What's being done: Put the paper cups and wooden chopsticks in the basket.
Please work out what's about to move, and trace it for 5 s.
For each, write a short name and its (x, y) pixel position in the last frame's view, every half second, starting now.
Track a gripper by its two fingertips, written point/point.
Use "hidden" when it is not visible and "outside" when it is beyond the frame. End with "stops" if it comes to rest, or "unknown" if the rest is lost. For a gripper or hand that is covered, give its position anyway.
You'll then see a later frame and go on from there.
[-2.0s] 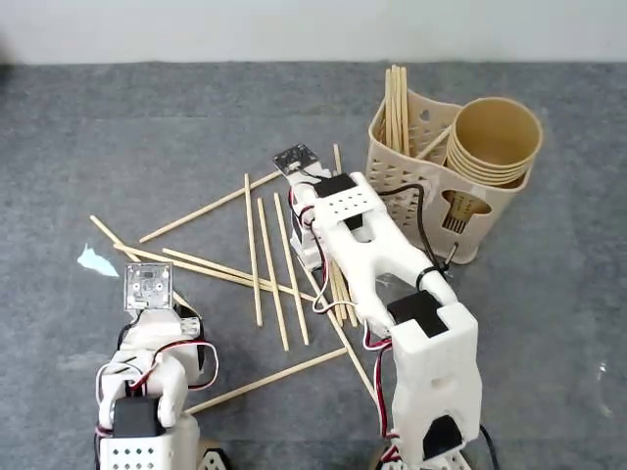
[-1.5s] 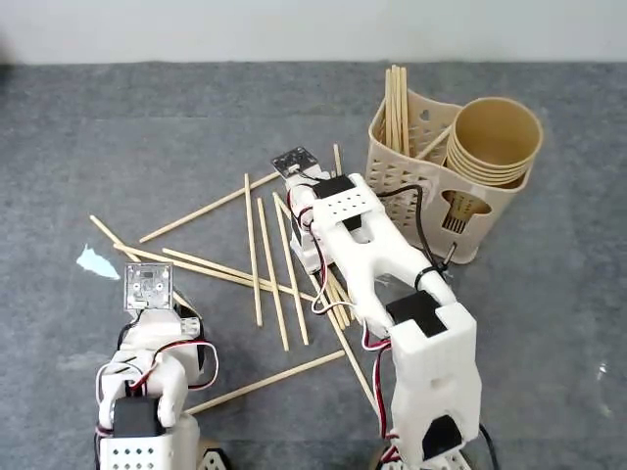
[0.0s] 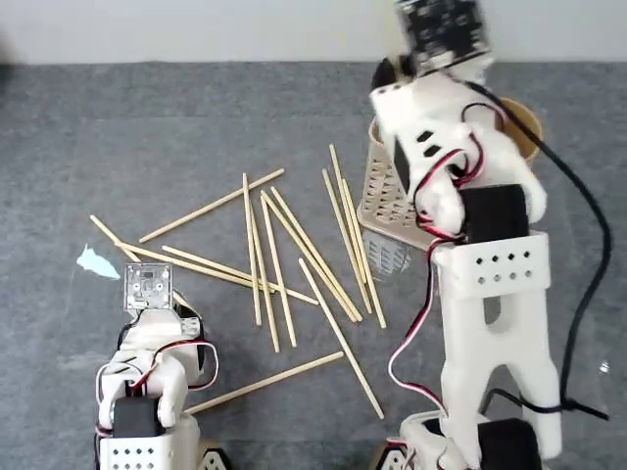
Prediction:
wooden chopstick: (408, 90) (420, 110) (432, 130) (437, 138) (437, 138) (437, 138) (437, 138) (437, 138) (437, 138) hidden hidden
wooden chopstick: (316, 254) (316, 254) (316, 254) (316, 254) (316, 254) (314, 254) (310, 255) (303, 242) (292, 186) (375, 110) (399, 92)
right gripper: (389, 61)/(406, 57) (380, 86)/(405, 79) (370, 111)/(404, 102) (327, 186)/(361, 171) (301, 241)/(327, 226) (294, 242)/(315, 231) (294, 242)/(305, 235) (289, 225)/(297, 221) (281, 174)/(289, 170) (364, 93)/(374, 90) (395, 64)/(406, 62)

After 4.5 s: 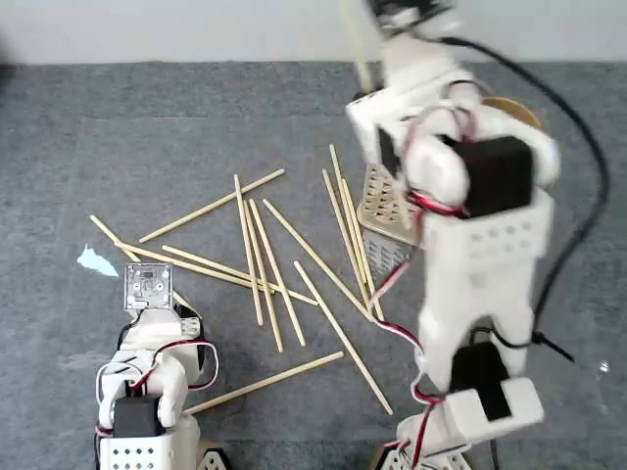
wooden chopstick: (375, 110) (399, 92) (423, 74) (441, 94) (437, 149) (426, 94) (436, 75) (408, 123) stops
right gripper: (364, 93)/(374, 90) (395, 64)/(406, 62) (425, 34)/(437, 34) (443, 57)/(455, 58) (434, 131)/(446, 132) (424, 70)/(435, 70) (432, 59)/(443, 59) (416, 112)/(459, 112) (343, 239)/(378, 224) (298, 288)/(329, 268) (273, 285)/(301, 266)

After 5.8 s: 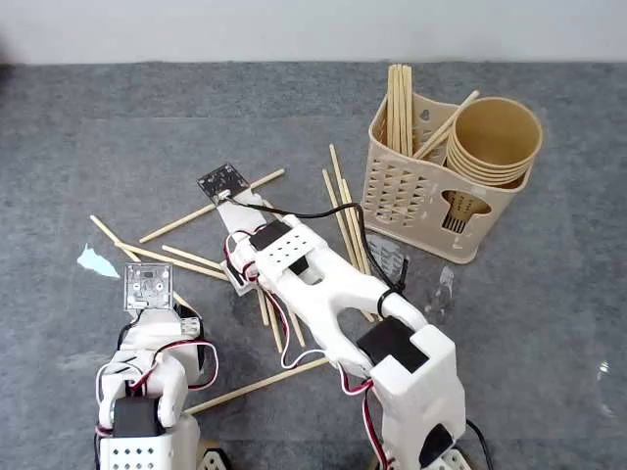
wooden chopstick: (251, 250) (266, 247) (273, 226) (285, 199) (352, 117) (396, 86) (406, 93) (415, 113) (423, 129) stops
wooden chopstick: (264, 276) (276, 273) (281, 256) (286, 233) (346, 127) (396, 85) (406, 90) (409, 108) (411, 124) stops
wooden chopstick: (277, 272) (282, 270) (288, 255) (294, 231) (353, 127) (394, 90) (406, 94) (415, 112) (421, 130) (412, 141) (409, 140)
right gripper: (255, 281)/(281, 263) (274, 274)/(285, 267) (278, 255)/(289, 248) (280, 226)/(293, 218) (343, 136)/(359, 130) (387, 53)/(407, 48) (399, 65)/(418, 60) (406, 90)/(434, 81) (415, 112)/(452, 100) (418, 138)/(448, 131) (401, 181)/(435, 183)

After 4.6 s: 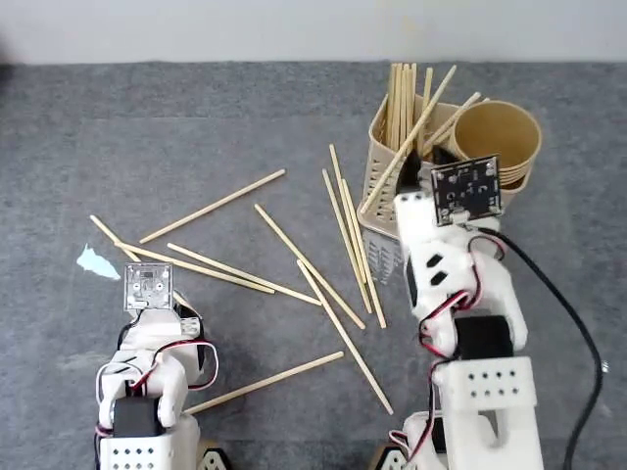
wooden chopstick: (422, 127) (422, 127) (422, 127) (422, 127) (408, 127) (400, 126) (400, 126) (400, 126) (402, 126) (412, 125) (412, 125)
wooden chopstick: (409, 139) (409, 140) (410, 140) (414, 140) (404, 124) (395, 103) (388, 88) (392, 90) (407, 95) (399, 103) (381, 140)
right gripper: (412, 150)/(436, 147) (398, 189)/(435, 192) (389, 192)/(423, 204) (369, 176)/(403, 187) (375, 177)/(395, 182) (381, 169)/(392, 170) (385, 147)/(397, 146) (393, 131)/(405, 128) (405, 129)/(417, 126) (402, 139)/(415, 135) (387, 172)/(398, 170)

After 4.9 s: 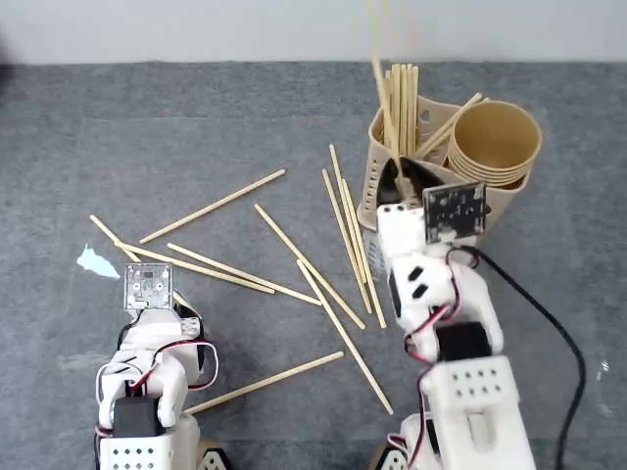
wooden chopstick: (390, 129) (347, 185) (323, 252) (314, 284) (311, 285) (309, 282) (307, 280) (307, 258) (309, 208) (353, 123) (402, 71)
wooden chopstick: (310, 266) (310, 266) (307, 267) (305, 267) (304, 268) (302, 270) (300, 271) (292, 233) (293, 174) (345, 96) (401, 54)
wooden chopstick: (345, 337) (345, 337) (344, 337) (344, 337) (345, 337) (346, 336) (347, 336) (354, 324) (373, 340) (382, 354) (382, 354)
right gripper: (393, 159)/(404, 157) (362, 225)/(374, 222) (347, 290)/(362, 282) (336, 312)/(357, 297) (323, 303)/(344, 288) (313, 291)/(328, 281) (303, 280)/(312, 274) (296, 247)/(306, 241) (280, 172)/(291, 166) (321, 54)/(334, 52) (388, 0)/(402, 0)

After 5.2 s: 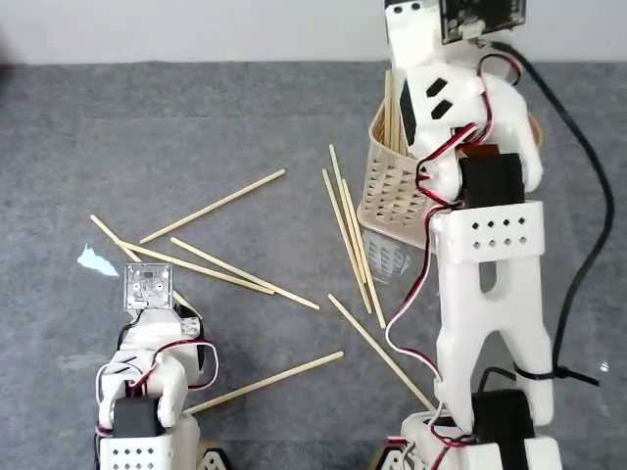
wooden chopstick: (414, 64) (404, 101) (393, 137) (387, 160) (387, 160) (387, 160) (387, 160) (387, 160) hidden (387, 160) (387, 160)
wooden chopstick: (416, 49) hidden hidden hidden hidden (396, 124) (396, 124) (396, 124) hidden (396, 124) (396, 124)
wooden chopstick: (382, 354) (382, 354) (382, 354) (382, 354) (382, 354) (382, 354) (384, 345) (386, 330) (401, 191) (440, 90) (428, 98)
right gripper: (410, 0)/(424, 0) (390, 58)/(414, 54) (369, 115)/(403, 108) (353, 172)/(390, 163) (345, 229)/(374, 219) (337, 286)/(357, 275) (334, 289)/(348, 281) (335, 258)/(344, 253) (347, 69)/(359, 64) (430, 0)/(443, 0) (424, 29)/(435, 29)

